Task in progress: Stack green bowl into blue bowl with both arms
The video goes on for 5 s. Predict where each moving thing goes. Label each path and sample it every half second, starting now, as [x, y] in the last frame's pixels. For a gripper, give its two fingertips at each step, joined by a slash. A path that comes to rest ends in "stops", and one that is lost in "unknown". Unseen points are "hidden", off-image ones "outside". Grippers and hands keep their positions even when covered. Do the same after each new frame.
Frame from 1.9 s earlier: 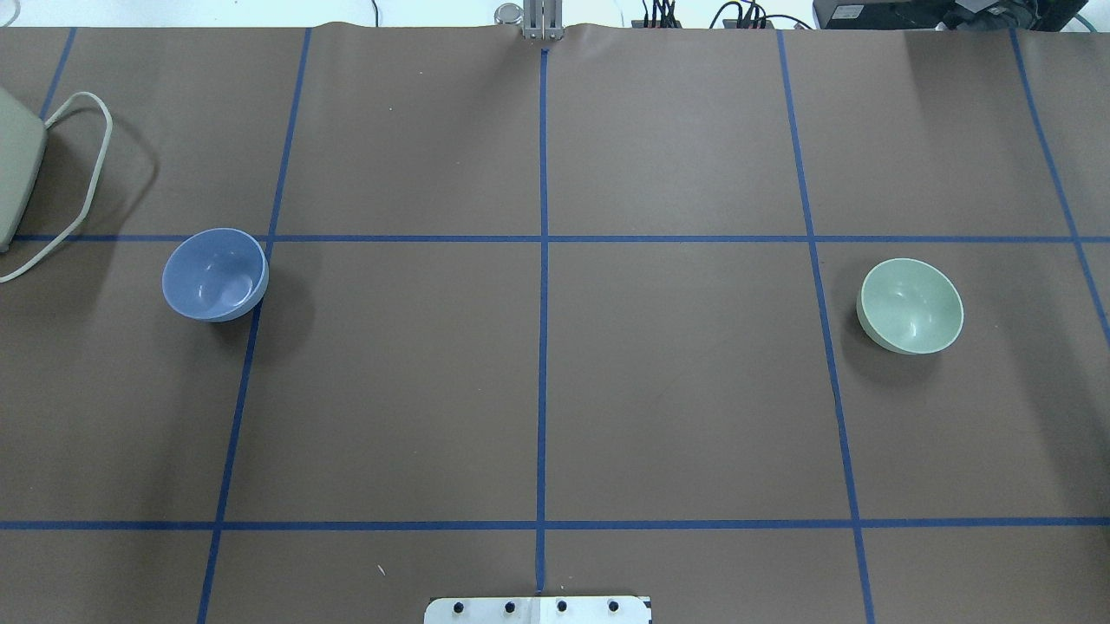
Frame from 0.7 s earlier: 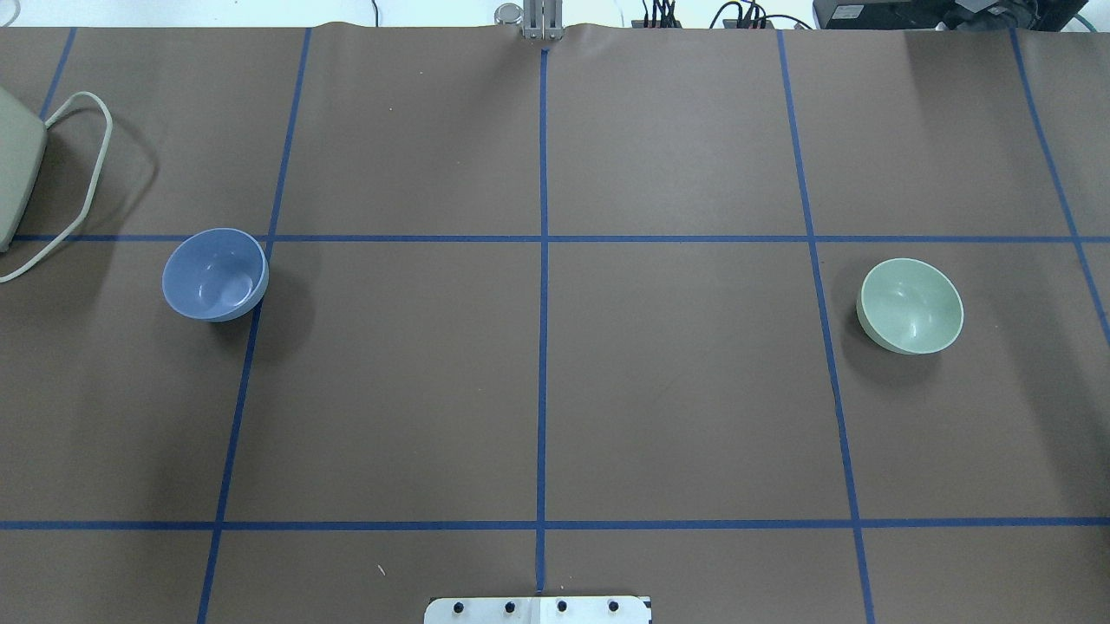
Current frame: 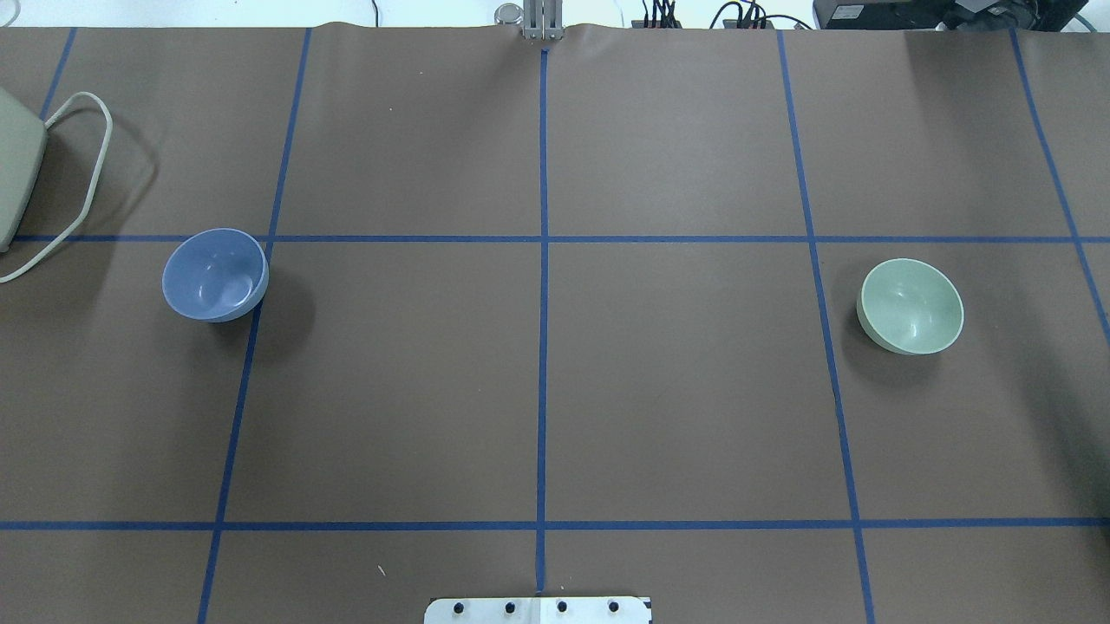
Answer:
blue bowl: [215, 276] [215, 276] [218, 277] [231, 273] [262, 252] [410, 268] [504, 306] [533, 318] [540, 325] stops
robot's left gripper: outside [73, 226]/[132, 236] [158, 266]/[202, 274] [190, 273]/[192, 273] [225, 249]/[228, 249] [366, 265]/[369, 265] [467, 308]/[469, 308] [488, 319]/[490, 319] [496, 326]/[499, 326] [494, 328]/[502, 328] [447, 305]/[497, 306]
robot's right gripper: outside [1052, 223]/outside [1047, 227]/outside [1047, 227]/outside [1047, 226]/outside [1046, 226]/outside [1047, 226]/outside [1047, 226]/outside [1047, 227]/outside [1047, 226]/outside [1039, 216]/[1106, 204]

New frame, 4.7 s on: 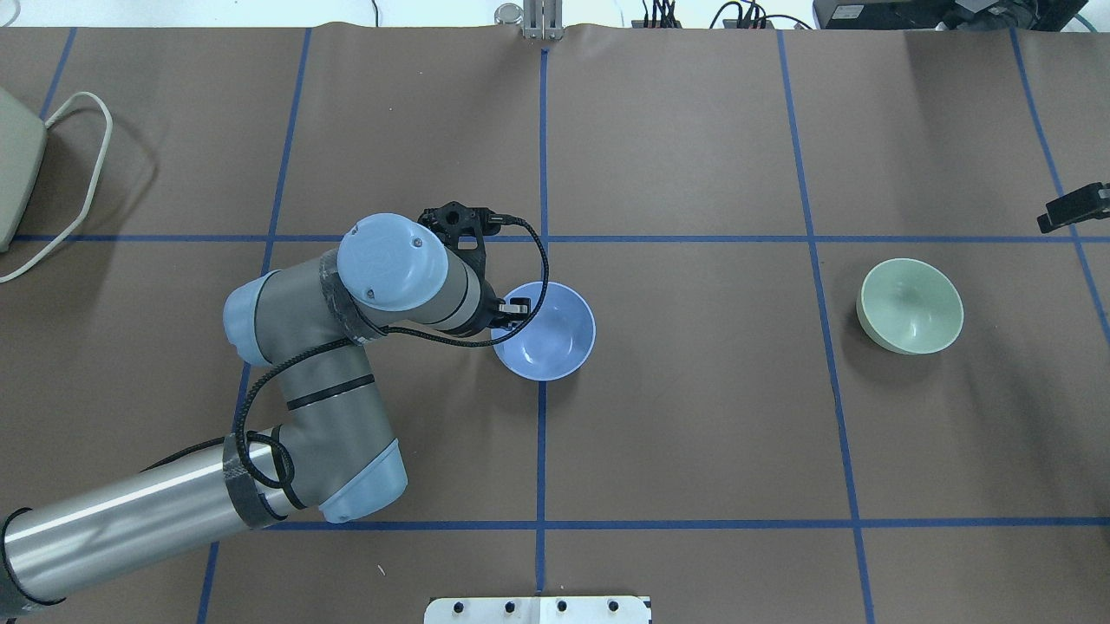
green bowl: [909, 307] [909, 307] [909, 307] [909, 307] [909, 307] [909, 307] [909, 307] [909, 307] [905, 302] [896, 293] [811, 237]
robot's left gripper: [485, 324]/[510, 324] [376, 274]/[440, 276] [121, 185]/[184, 203] outside outside outside stops
robot's right gripper: [1045, 224]/outside [1033, 206]/[1100, 193] [1024, 199]/[1091, 183] [982, 212]/[1046, 197] [948, 250]/[1009, 232] [931, 284]/[989, 266] [941, 292]/[972, 280] [944, 291]/[963, 284] [938, 288]/[952, 283] [936, 278]/[939, 277] [861, 223]/[864, 223]

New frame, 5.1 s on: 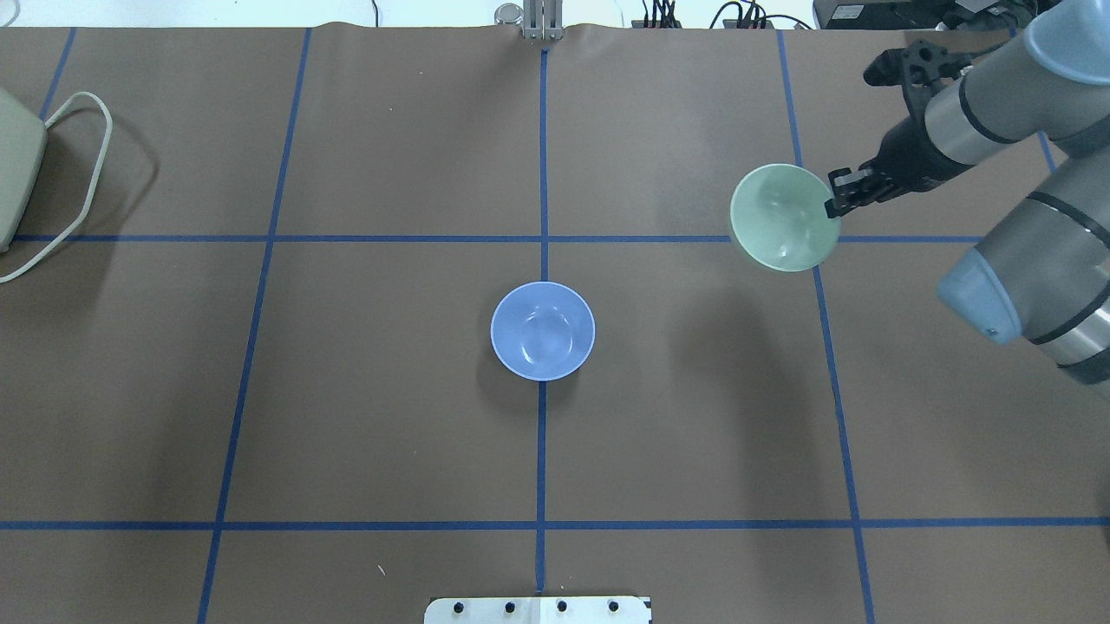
green bowl: [784, 218] [652, 244] [562, 304] [543, 326] stops
robot's right gripper: [832, 213]/[835, 212] [704, 246]/[706, 246] [608, 312]/[611, 313] [596, 332]/[599, 333] [592, 334]/[595, 334] [590, 333]/[593, 333] [589, 333]/[592, 333] [584, 332]/[596, 333] [586, 276]/[649, 286] [734, 181]/[801, 181] [931, 185]/[997, 175]

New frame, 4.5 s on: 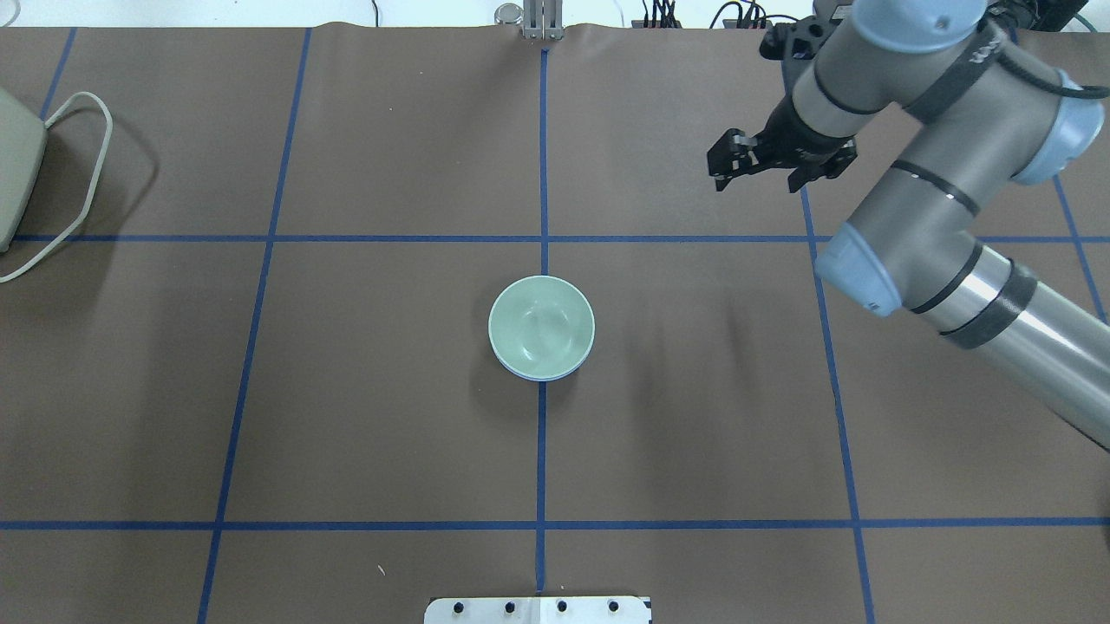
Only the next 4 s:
robot's right gripper: [720, 186]/[787, 187] [914, 179]/[979, 171] outside outside outside stops

